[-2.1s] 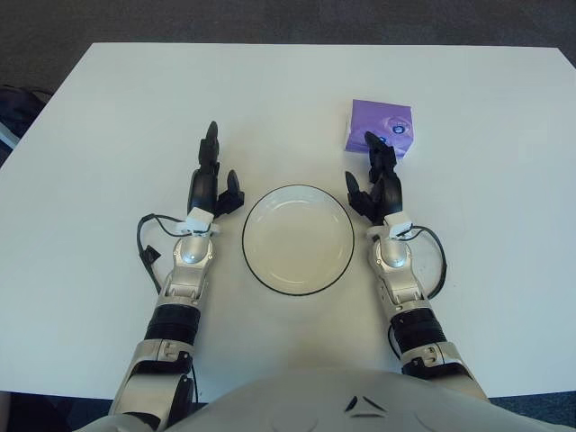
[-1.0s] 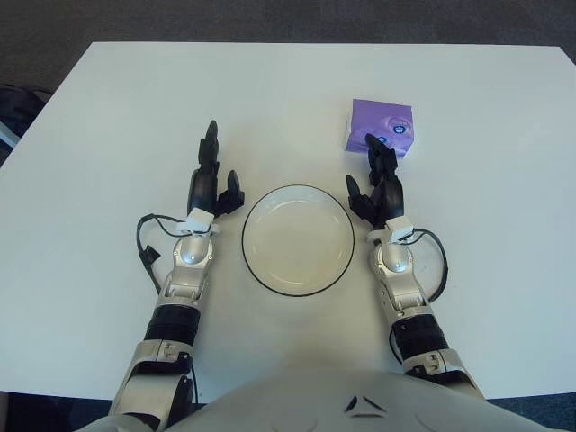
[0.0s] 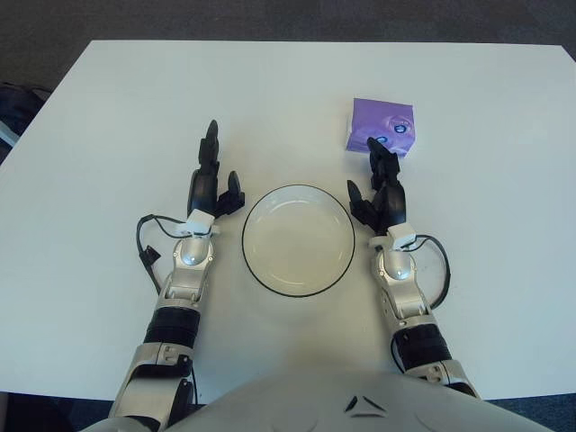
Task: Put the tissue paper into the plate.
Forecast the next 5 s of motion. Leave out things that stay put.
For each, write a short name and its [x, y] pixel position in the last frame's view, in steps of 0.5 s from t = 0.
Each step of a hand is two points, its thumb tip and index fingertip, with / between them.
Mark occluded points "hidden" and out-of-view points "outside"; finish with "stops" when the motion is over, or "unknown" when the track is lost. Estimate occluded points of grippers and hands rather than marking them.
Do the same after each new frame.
left robot hand: [233, 172]/[214, 121] [233, 173]/[214, 123] [234, 169]/[216, 122] [237, 163]/[219, 118] [238, 160]/[220, 114] [238, 159]/[220, 113] [239, 157]/[220, 111] [239, 155]/[220, 109] stops
right robot hand: [349, 181]/[369, 139] [354, 213]/[376, 168] [362, 187]/[400, 136] [378, 147]/[426, 86] [396, 105]/[446, 38] [401, 65]/[447, 6] [390, 66]/[417, 4] [375, 77]/[380, 8] [361, 100]/[362, 38] [351, 121]/[350, 68] [354, 121]/[353, 69]

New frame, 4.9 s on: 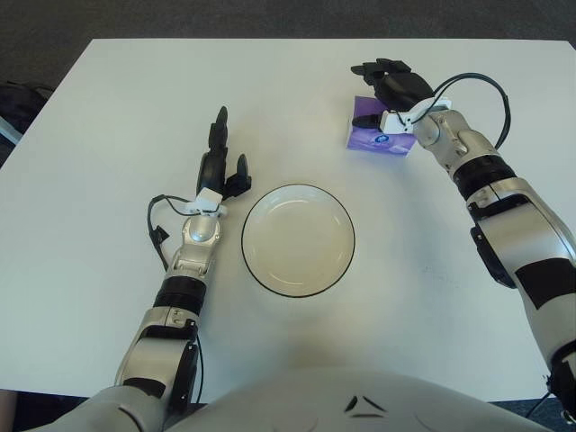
right robot hand: [353, 121]/[352, 69] [357, 121]/[356, 67] [366, 119]/[366, 63] [375, 116]/[375, 59] [382, 114]/[382, 56] [381, 119]/[381, 61] [380, 125]/[381, 70] [377, 129]/[377, 77] [374, 134]/[372, 84] [372, 138]/[367, 90] [370, 142]/[362, 93]

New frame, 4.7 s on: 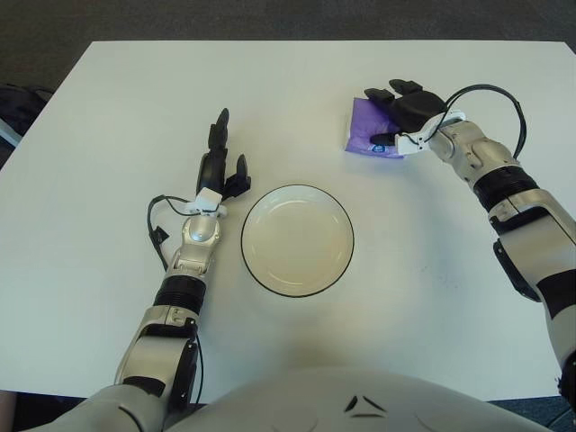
purple tissue pack: [379, 129] [378, 129] [377, 129] [375, 131] [372, 136] [372, 138] stops
right robot hand: [371, 139]/[365, 92] [370, 143]/[360, 94] [368, 147]/[355, 97] [367, 152]/[350, 101] [364, 160]/[345, 109] [364, 162]/[344, 111] [364, 164]/[344, 113] [362, 168]/[344, 118] [362, 169]/[347, 123] stops

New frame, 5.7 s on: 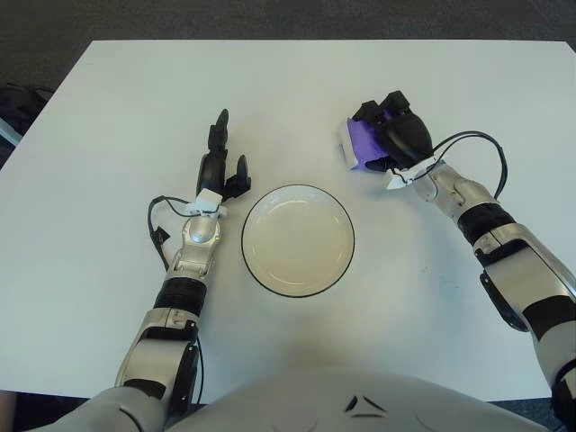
purple tissue pack: [374, 139] [369, 120] [364, 101] [353, 98] [339, 131] [324, 180] [312, 221] [310, 234] [310, 235] [307, 225] [305, 218]
right robot hand: [366, 165]/[354, 118] [364, 150]/[348, 94] [361, 135]/[343, 71] [354, 135]/[334, 64] [347, 166]/[316, 97] [344, 211]/[295, 149] [341, 250]/[278, 194] [343, 261]/[276, 209] [343, 261]/[275, 211] [337, 253]/[274, 203] [333, 245]/[273, 194]

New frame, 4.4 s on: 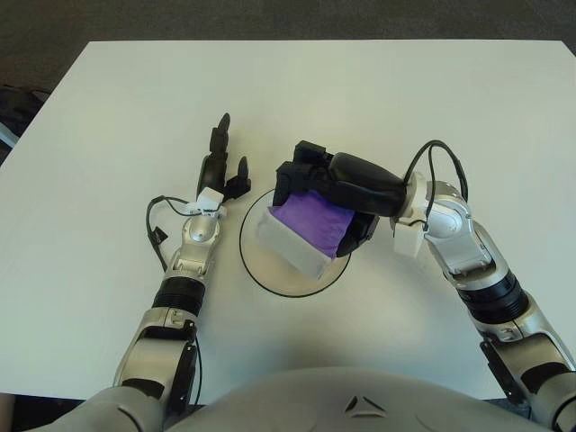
purple tissue pack: [308, 227] [306, 220] [304, 214] [303, 216] [302, 220] [295, 241] [293, 256] [305, 249] [307, 249] stops
white plate with dark rim: [298, 240] [298, 240] [298, 240] [298, 240] [298, 240] [300, 240] [303, 240] [307, 238] stops
left robot hand: [245, 158]/[228, 114] [245, 158]/[228, 114] [247, 158]/[230, 113] [248, 161]/[232, 115] [247, 162]/[231, 116] [240, 135]/[225, 106] [234, 113]/[220, 96] [232, 112]/[220, 94] [230, 113]/[220, 95] [254, 137]/[241, 98] [258, 156]/[251, 114]
right robot hand: [337, 255]/[275, 204] [334, 247]/[273, 196] [331, 241]/[272, 191] [330, 243]/[270, 194] [328, 247]/[269, 201] [320, 256]/[254, 197] [312, 262]/[242, 192] [310, 258]/[241, 184] [311, 258]/[242, 184] [311, 254]/[244, 181] [305, 226]/[248, 147]

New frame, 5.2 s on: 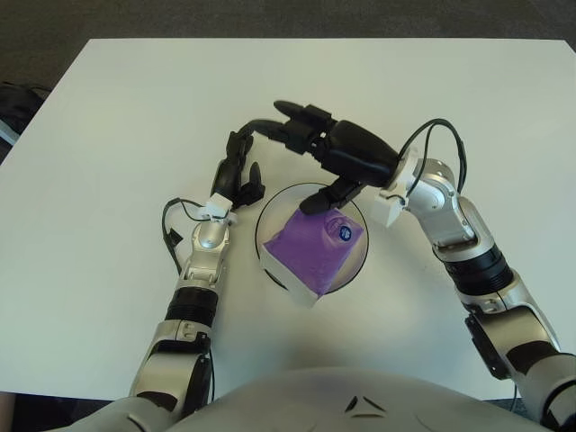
left robot hand: [256, 163]/[253, 123] [251, 163]/[241, 120] [249, 159]/[236, 116] [247, 158]/[234, 115] stops
right robot hand: [301, 208]/[250, 124] [306, 158]/[272, 68] [318, 132]/[294, 44] [336, 108]/[324, 26] [363, 90]/[366, 21] [381, 85]/[394, 29] [388, 101]/[401, 57] [387, 122]/[400, 87] [383, 145]/[396, 114] [381, 152]/[395, 121] [380, 156]/[395, 122]

